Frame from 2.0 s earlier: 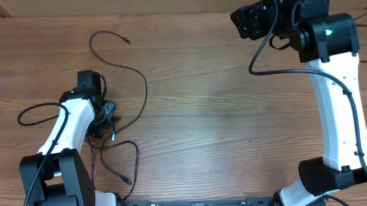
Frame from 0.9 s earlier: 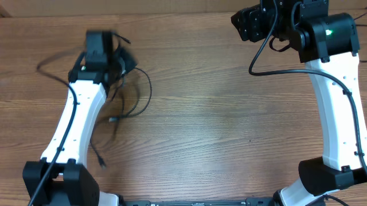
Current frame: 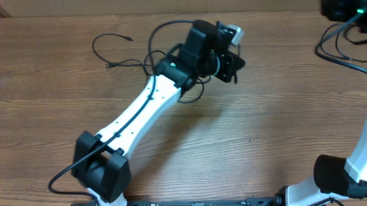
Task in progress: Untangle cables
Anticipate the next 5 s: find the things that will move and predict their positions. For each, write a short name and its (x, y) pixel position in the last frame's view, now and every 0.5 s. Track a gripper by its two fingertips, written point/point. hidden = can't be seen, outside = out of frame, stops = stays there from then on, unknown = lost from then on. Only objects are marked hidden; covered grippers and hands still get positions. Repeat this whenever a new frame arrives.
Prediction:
thin black USB cable: (132, 60) (139, 67) stops
black cable with silver plug: (175, 77) (192, 82) (192, 89) stops
robot's left gripper: (247, 64)/(247, 64) (260, 92)/(267, 95) (221, 46)/(251, 55) (120, 19)/(162, 13) (94, 34)/(139, 25) (86, 38)/(131, 29) (78, 37)/(125, 27) (57, 40)/(106, 26) outside/(24, 41) outside/(38, 41) (35, 51)/(74, 41)
robot's right gripper: outside outside outside (263, 8)/(287, 9) (196, 45)/(217, 41) (174, 74)/(192, 67) (174, 80)/(191, 73) (173, 68)/(192, 59) (176, 70)/(194, 61) stops

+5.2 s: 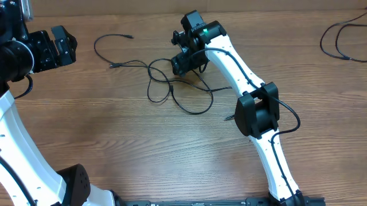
thin black USB cable: (139, 67) (144, 60) (153, 57) (177, 66) (201, 76) (221, 84) stops
black cable with silver plug: (192, 89) (202, 80) (216, 71) (248, 65) (281, 59) (314, 57) (347, 66) (359, 51) (349, 60) (338, 62) (311, 68)
robot's left gripper: (36, 50)/(75, 41) (37, 50)/(76, 41) (38, 50)/(77, 40) (40, 49)/(78, 40) (45, 51)/(82, 42) (57, 58)/(90, 48) stops
robot's right gripper: (176, 72)/(192, 64) (188, 76)/(188, 76) (209, 7)/(210, 7) outside outside outside outside outside outside outside outside

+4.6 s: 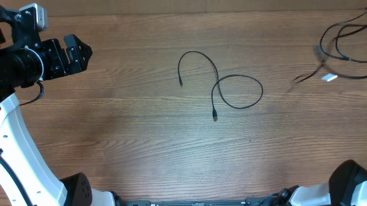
black cable with silver plug: (335, 63) (308, 71) (366, 89) (364, 103) (363, 103) (355, 106) (351, 108) stops

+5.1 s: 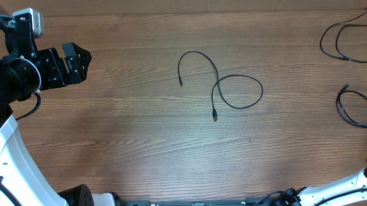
black cable with silver plug: (351, 108) (349, 99) (347, 84) (346, 80) stops
robot's right gripper: outside (357, 100)/(357, 100) (358, 113)/(358, 113) (333, 31)/(341, 37) (277, 62)/(296, 71) (261, 93)/(278, 101) (256, 98)/(269, 104) (254, 100)/(268, 107) (257, 101)/(271, 108) (264, 99)/(264, 99) (267, 107)/(267, 107)

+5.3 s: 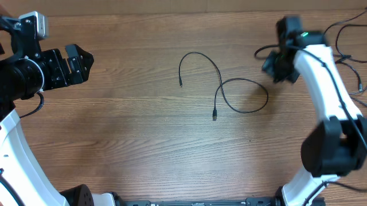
robot's right gripper: (276, 72)/(276, 72) (284, 60)/(284, 60) (260, 102)/(274, 109) (259, 107)/(271, 114) (265, 112)/(265, 112) (282, 66)/(282, 66) (261, 81)/(262, 81) (229, 91)/(243, 91) (219, 98)/(232, 97) (221, 90)/(228, 92) (211, 87)/(223, 95)

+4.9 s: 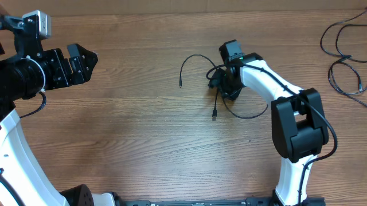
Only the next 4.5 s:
thin black USB cable: (225, 89) (222, 88) (219, 86) (242, 97) (282, 115) (322, 132) hidden hidden (360, 139) (353, 141)
robot's right gripper: (212, 87)/(225, 95) (213, 90)/(213, 91) (213, 93)/(213, 93) (233, 58)/(233, 58) (326, 64)/(326, 64) outside outside outside outside outside

